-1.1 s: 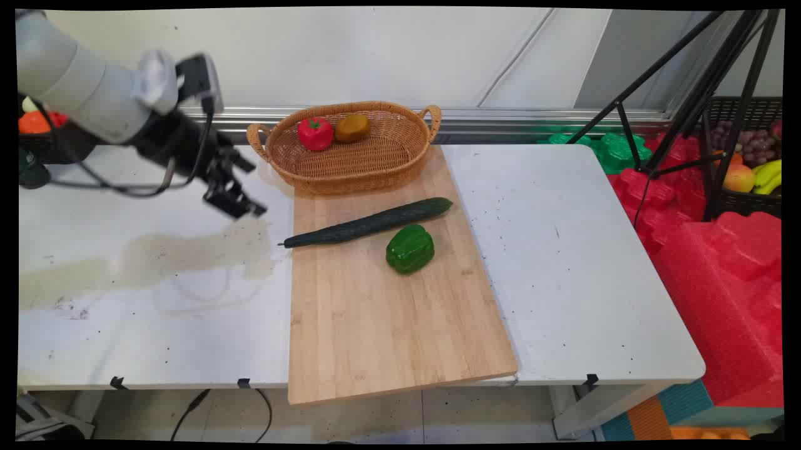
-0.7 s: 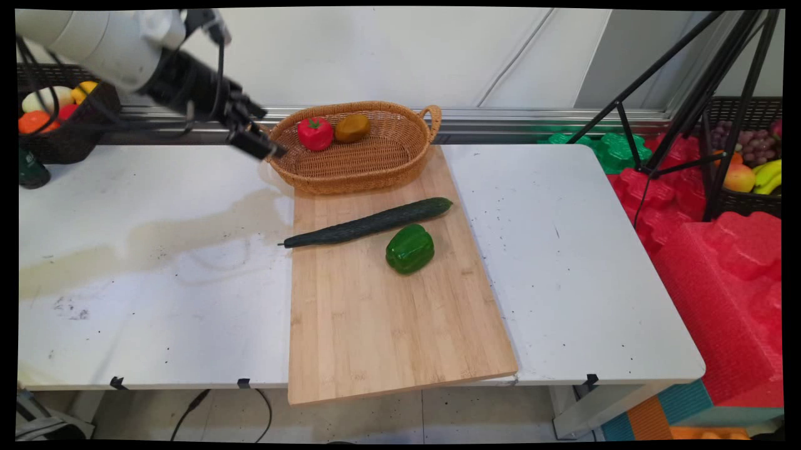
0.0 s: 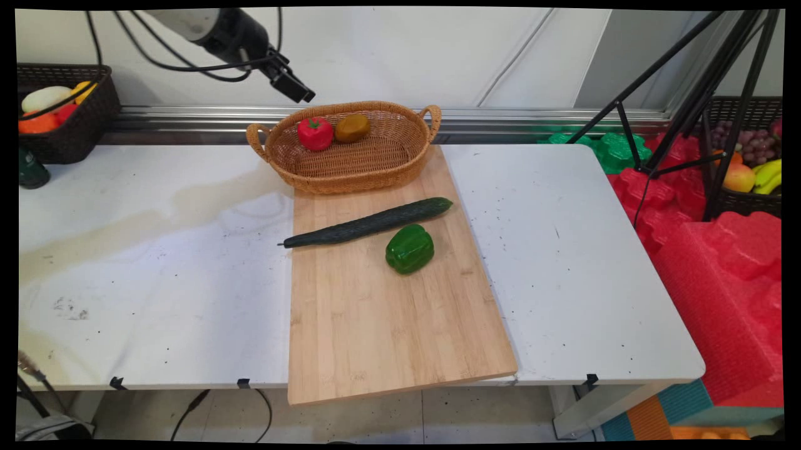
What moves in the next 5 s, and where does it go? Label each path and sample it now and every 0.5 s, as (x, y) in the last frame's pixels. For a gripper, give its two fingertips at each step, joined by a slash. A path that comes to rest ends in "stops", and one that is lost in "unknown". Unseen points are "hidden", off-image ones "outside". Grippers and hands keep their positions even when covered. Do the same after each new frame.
brown kiwi: (352, 127) (352, 127) (352, 127) (352, 127) (352, 127) (352, 127) (353, 126) (349, 111) (344, 119) (337, 159) (335, 213)
black robot gripper: (310, 99)/(288, 66) (326, 103)/(309, 80) (347, 117)/(332, 98) (354, 126)/(338, 104) (362, 134)/(345, 110) (365, 138)/(349, 115) (362, 131)/(350, 117) (359, 118)/(347, 102) (353, 129)/(341, 110) (346, 170)/(335, 149) (343, 226)/(334, 203)

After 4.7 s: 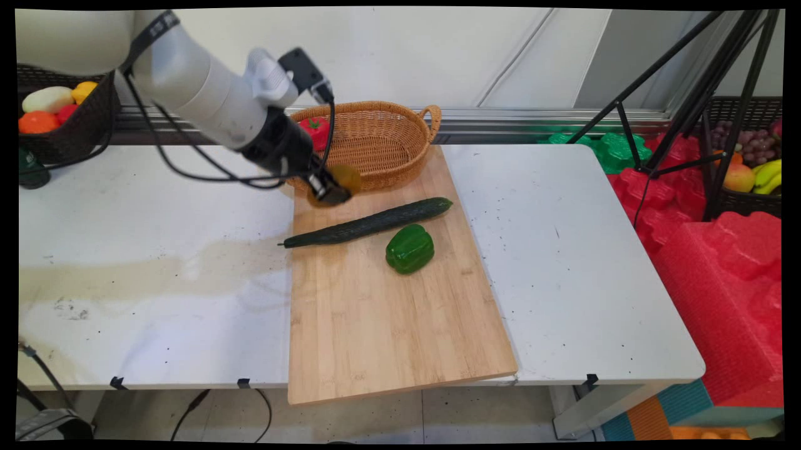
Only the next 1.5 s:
brown kiwi: (334, 186) (337, 236) (343, 260) (346, 271)
black robot gripper: (343, 199)/(333, 176) (343, 250)/(335, 227) (348, 275)/(339, 250) (351, 284)/(343, 261)

